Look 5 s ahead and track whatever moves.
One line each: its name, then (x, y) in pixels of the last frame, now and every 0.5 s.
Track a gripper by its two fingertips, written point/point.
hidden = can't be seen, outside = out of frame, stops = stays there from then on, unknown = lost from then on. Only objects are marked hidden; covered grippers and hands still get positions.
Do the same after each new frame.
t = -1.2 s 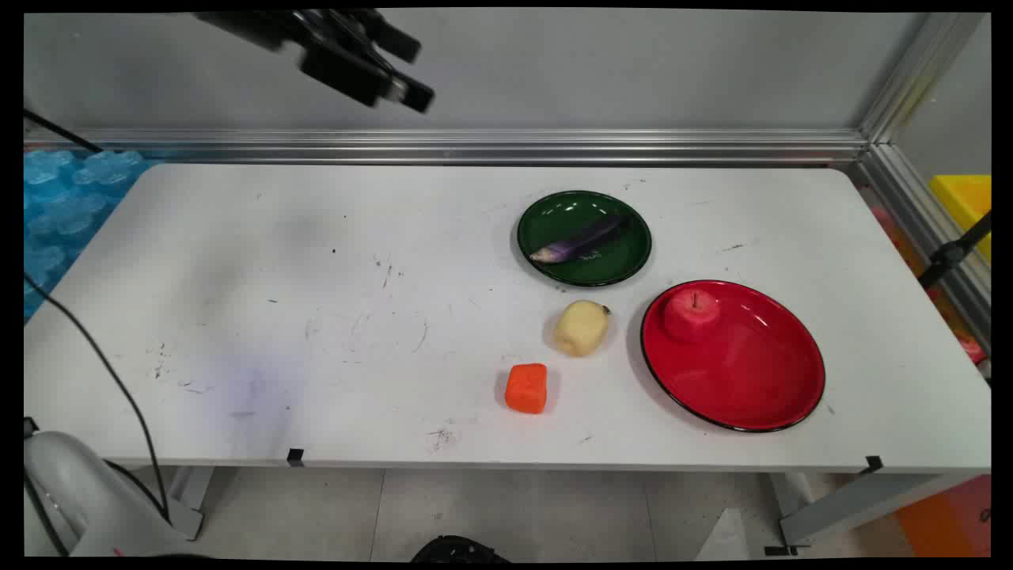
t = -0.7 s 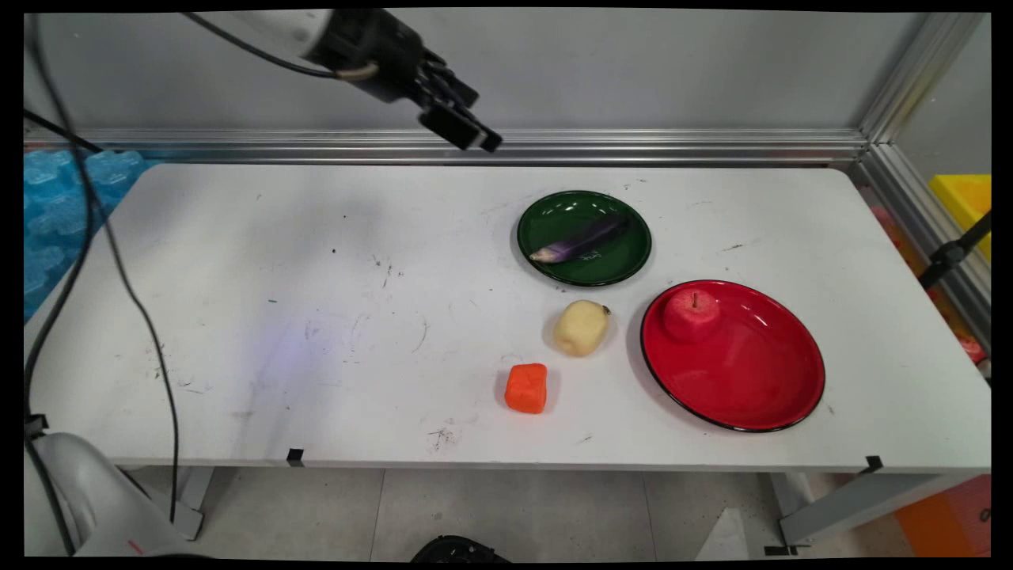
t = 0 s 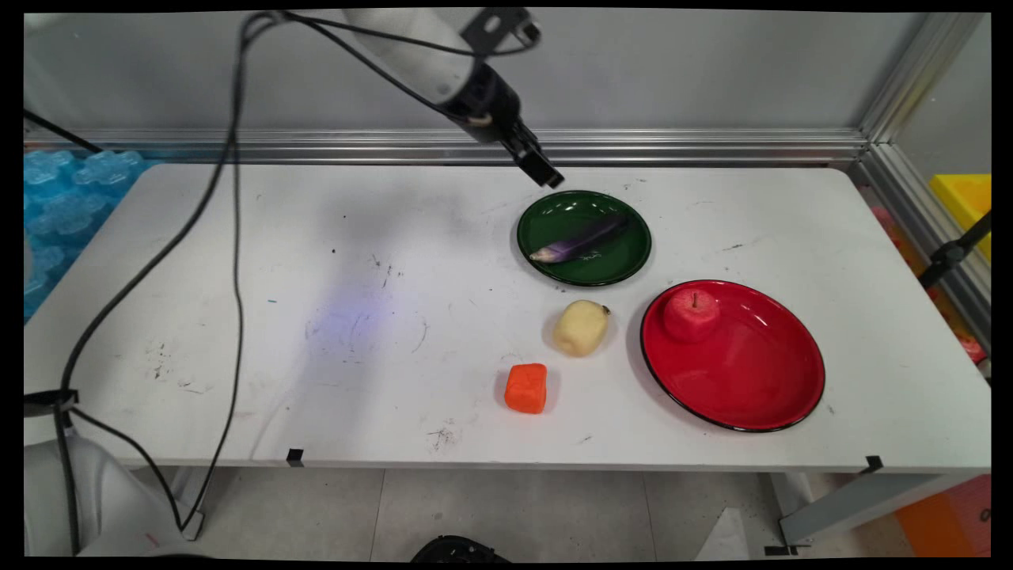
purple eggplant: (581, 239) (581, 239) (581, 239) (580, 239) (578, 233) (571, 218) (551, 201) (502, 220) (458, 257) (474, 288) (484, 309)
black robot gripper: (559, 182)/(541, 158) (584, 212)/(568, 191) (600, 237)/(584, 215) (597, 246)/(583, 225) (588, 240)/(580, 222) (577, 222)/(573, 207) (548, 207)/(551, 192) (488, 228)/(502, 212) (437, 265)/(456, 249) (453, 294)/(470, 278) (462, 316)/(483, 295)

